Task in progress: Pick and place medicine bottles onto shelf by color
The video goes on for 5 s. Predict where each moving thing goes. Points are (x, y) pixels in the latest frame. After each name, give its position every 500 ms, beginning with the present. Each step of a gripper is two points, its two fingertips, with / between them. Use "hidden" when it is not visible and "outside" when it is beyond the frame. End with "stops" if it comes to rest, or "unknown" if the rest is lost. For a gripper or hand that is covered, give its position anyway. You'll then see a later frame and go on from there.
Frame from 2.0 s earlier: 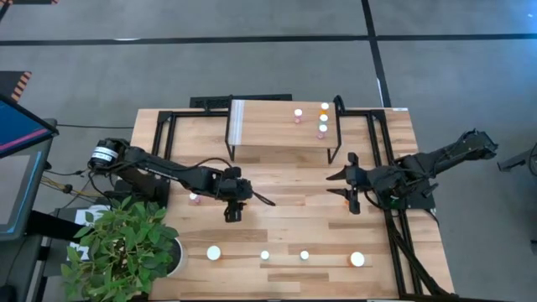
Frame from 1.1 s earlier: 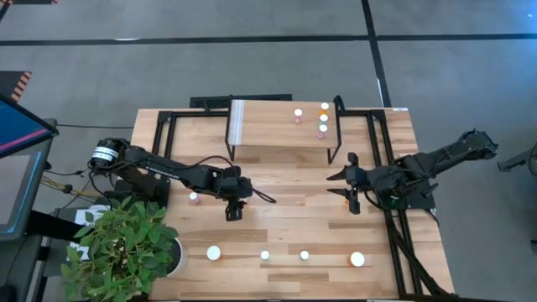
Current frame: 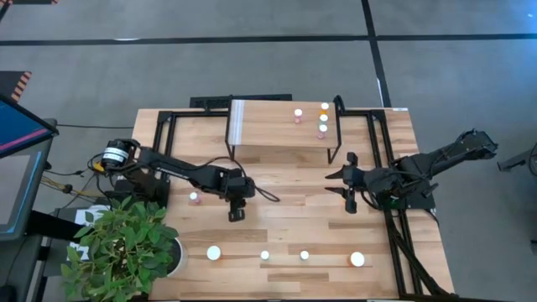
small orange medicine bottle: hidden hidden (286, 133) (295, 127) stops
robot's left gripper: (246, 199)/(246, 203) (268, 164)/(269, 170) (287, 129)/(288, 135) (293, 125)/(294, 130) (295, 127)/(295, 133) (297, 125)/(298, 132) (286, 113)/(288, 124) (264, 147)/(264, 158) (252, 183)/(252, 194) (257, 221)/(255, 232) (270, 224)/(267, 236)
robot's right gripper: (325, 188)/(325, 178) (324, 188)/(325, 178) (324, 188)/(325, 178) (324, 188)/(325, 178) (324, 188)/(325, 178) (325, 188)/(325, 178) (325, 188)/(325, 179) (326, 189)/(327, 179) (327, 192)/(327, 183) (325, 198)/(325, 189) (326, 228)/(323, 218)

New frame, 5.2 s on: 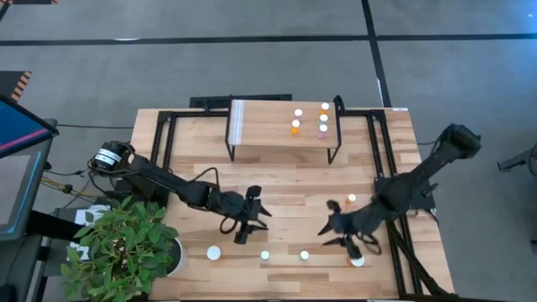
small green medicine bottle: (304, 256) (304, 256) (304, 256) (304, 256) (302, 251) (305, 232) (310, 145) (310, 124) (309, 120) (308, 123) (308, 124)
robot's right gripper: (322, 245)/(319, 235) (311, 253)/(308, 243) (307, 263)/(302, 247) (306, 262)/(302, 248) (303, 255)/(301, 249) (305, 235)/(303, 227) (310, 150)/(312, 142) (308, 123)/(311, 116) (307, 121)/(310, 114) (306, 125)/(309, 117) (309, 122)/(313, 114)

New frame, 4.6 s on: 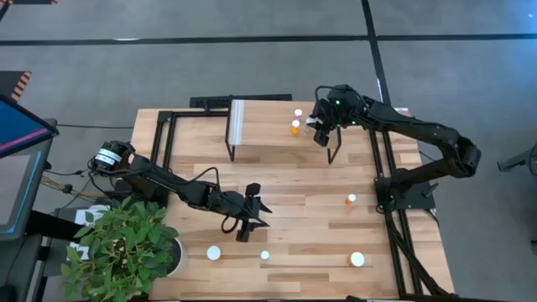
robot's right gripper: (307, 124)/(309, 117) (312, 120)/(316, 112) (344, 152)/(346, 144) (356, 188)/(359, 180) (351, 195)/(353, 188) (349, 200)/(351, 192) (349, 201)/(352, 192) (352, 204)/(353, 196) (354, 205)/(355, 196) (345, 196)/(345, 187) (350, 191)/(348, 182)

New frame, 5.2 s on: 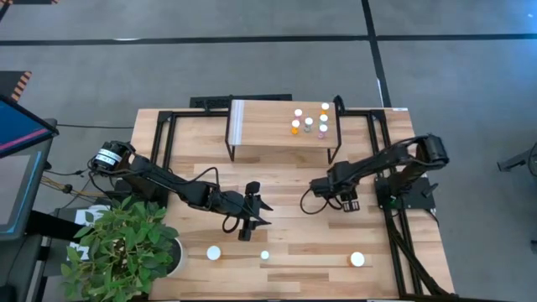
small orange medicine bottle: hidden hidden hidden (301, 190) (292, 194) (289, 194) (289, 194) (289, 193) (289, 193) (286, 182) (282, 164)
robot's left gripper: (273, 211)/(271, 223) (273, 211)/(271, 223) (275, 210)/(273, 222) (284, 194)/(284, 207) (291, 184)/(292, 196) (290, 185)/(291, 197) (290, 185)/(291, 198) (291, 188)/(291, 196) (291, 189)/(291, 195) (290, 187)/(291, 194) (281, 148)/(283, 154)
robot's right gripper: (350, 192)/(349, 183) (348, 190)/(347, 186) (316, 193)/(316, 186) (298, 195)/(296, 187) (288, 200)/(287, 193) (286, 199)/(285, 192) (286, 199)/(285, 192) (286, 199)/(285, 192) (286, 199)/(285, 191) (290, 202)/(288, 189) (306, 193)/(306, 181)

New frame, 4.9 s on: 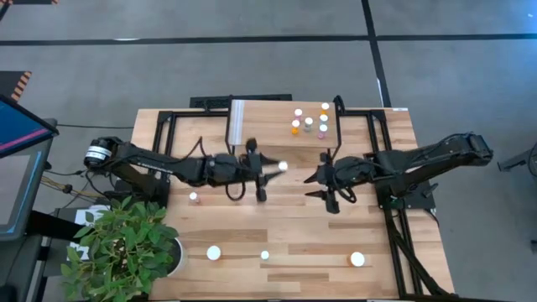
small orange medicine bottle: (283, 168) (281, 148) (279, 128) (277, 112) stops
robot's left gripper: (283, 160)/(285, 166) (271, 112)/(273, 116) (279, 110)/(283, 115) (277, 110)/(280, 114) (276, 110)/(280, 115) (268, 101)/(277, 110) (271, 114)/(277, 128) (283, 212)/(280, 229) (253, 215)/(253, 231) (221, 236)/(218, 256) (216, 236)/(214, 257)
robot's right gripper: (305, 195)/(304, 183) (307, 192)/(306, 180) (307, 193)/(306, 181) (307, 193)/(306, 181) (307, 193)/(306, 181) (307, 193)/(307, 182) (312, 196)/(311, 185) (327, 202)/(325, 190) (324, 210)/(323, 198) (315, 216)/(314, 204) (315, 216)/(314, 204)

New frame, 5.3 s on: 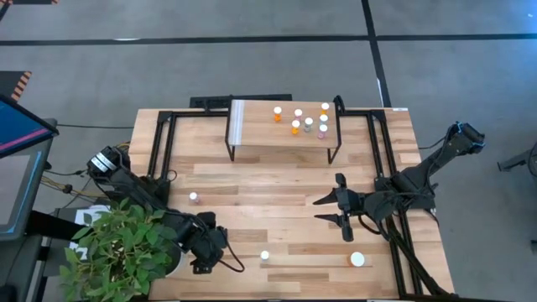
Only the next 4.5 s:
robot's left gripper: (215, 237)/(214, 258) (216, 242)/(214, 263) (216, 244)/(214, 258) (225, 238)/(223, 251) (257, 175)/(256, 187) (266, 125)/(267, 137) (272, 120)/(273, 131) (272, 125)/(272, 135) (274, 123)/(275, 133) (274, 119)/(276, 133)
robot's right gripper: (315, 216)/(314, 204) (315, 216)/(314, 204) (315, 216)/(314, 204) (315, 216)/(314, 204) (315, 216)/(314, 204) (314, 214)/(313, 201) (313, 207)/(312, 195) stops

